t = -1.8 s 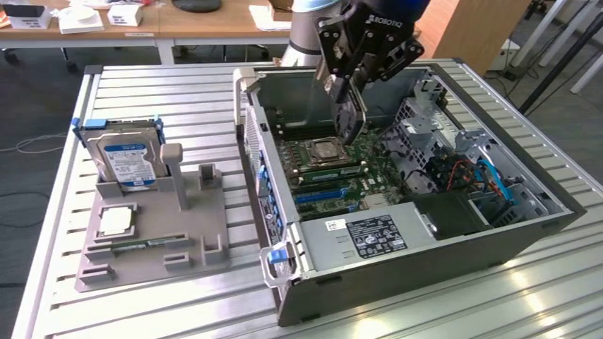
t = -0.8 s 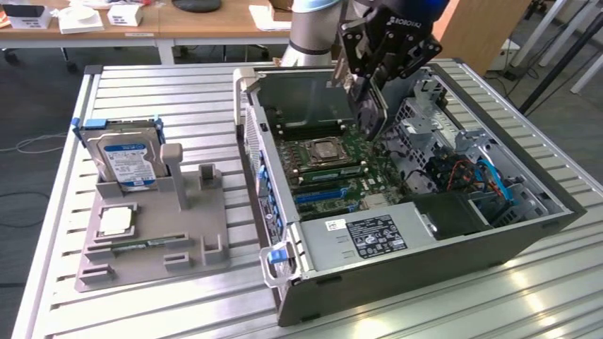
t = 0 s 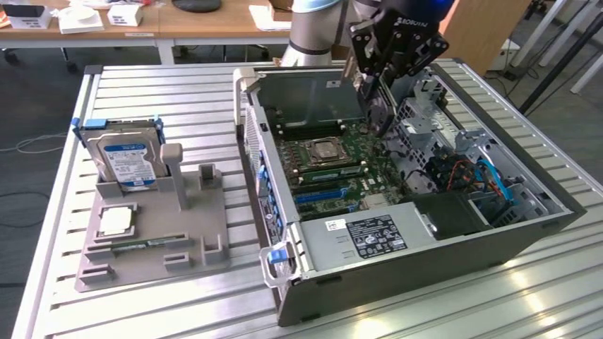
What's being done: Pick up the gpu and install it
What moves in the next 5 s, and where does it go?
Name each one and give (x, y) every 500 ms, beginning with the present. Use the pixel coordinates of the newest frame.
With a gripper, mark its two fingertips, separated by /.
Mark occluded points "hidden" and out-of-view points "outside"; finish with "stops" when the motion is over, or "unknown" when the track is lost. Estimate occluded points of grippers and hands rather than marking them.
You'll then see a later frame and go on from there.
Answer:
gripper: (378, 94)/(367, 94) (380, 95)/(369, 94) (384, 94)/(374, 94) (386, 94)/(376, 94) stops

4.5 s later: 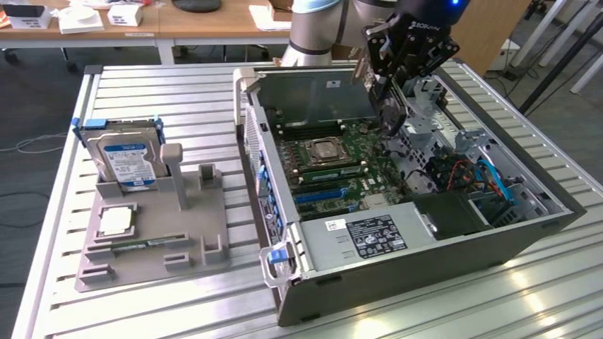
graphics card: (385, 92) (385, 92) (384, 92) (383, 91) (381, 91) (380, 92) (378, 92) (376, 92) (374, 93) stops

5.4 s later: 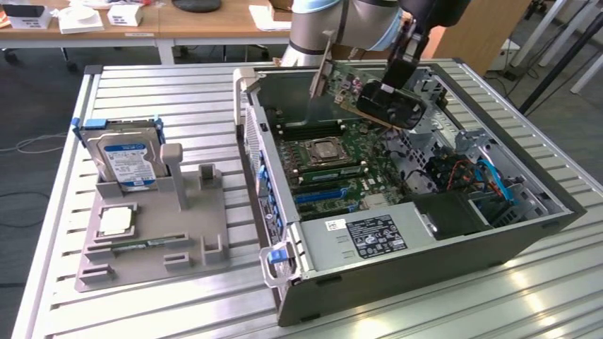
graphics card: (368, 94) (368, 94) (367, 94) (367, 94) (365, 92) (363, 90) (361, 87) stops
gripper: (382, 95)/(380, 101) (381, 96)/(380, 102) (381, 96)/(381, 103) (381, 96)/(381, 103) (379, 94)/(380, 101) (377, 90)/(378, 98) (374, 86)/(376, 93) stops

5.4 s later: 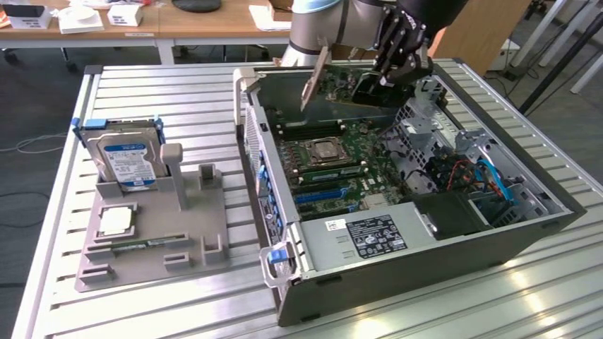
graphics card: (359, 86) (360, 86) (361, 87) (363, 88) (364, 89) (364, 89) (364, 89) (364, 92) (363, 96) (361, 101) (359, 106)
gripper: (373, 83)/(375, 92) (373, 83)/(377, 92) (374, 83)/(378, 92) (375, 83)/(380, 92) (376, 83)/(381, 92) (376, 83)/(381, 92) (376, 83)/(381, 92) (376, 84)/(381, 93) (375, 90)/(380, 98) (371, 94)/(376, 102) (370, 99)/(375, 107)

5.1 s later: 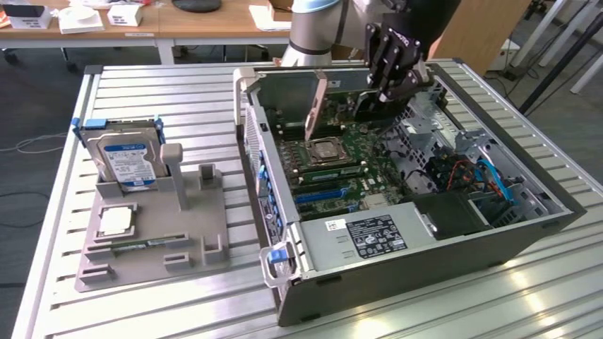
graphics card: (358, 107) (358, 109) (358, 111) (357, 113) (357, 114) (357, 116) (357, 118) (357, 119) (358, 121) stops
gripper: (370, 100)/(375, 108) (369, 105)/(374, 113) (369, 105)/(374, 113) (369, 105)/(374, 113) (369, 106)/(374, 114) (369, 109)/(374, 117) (369, 113)/(374, 120) (369, 114)/(374, 121) (370, 114)/(375, 122) stops

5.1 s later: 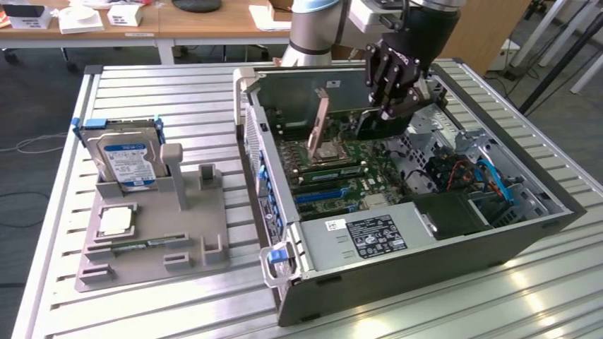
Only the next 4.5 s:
graphics card: (360, 125) (360, 127) (361, 128) (359, 130) (358, 132) (356, 134) (355, 137) (354, 141) (352, 145) (351, 147)
gripper: (372, 119)/(377, 126) (373, 119)/(378, 127) (374, 122)/(379, 129) (372, 124)/(378, 132) (371, 127)/(376, 134) (370, 128)/(375, 135) (369, 131)/(373, 139) (367, 136)/(372, 144) (367, 140)/(371, 148) (365, 142)/(368, 150)

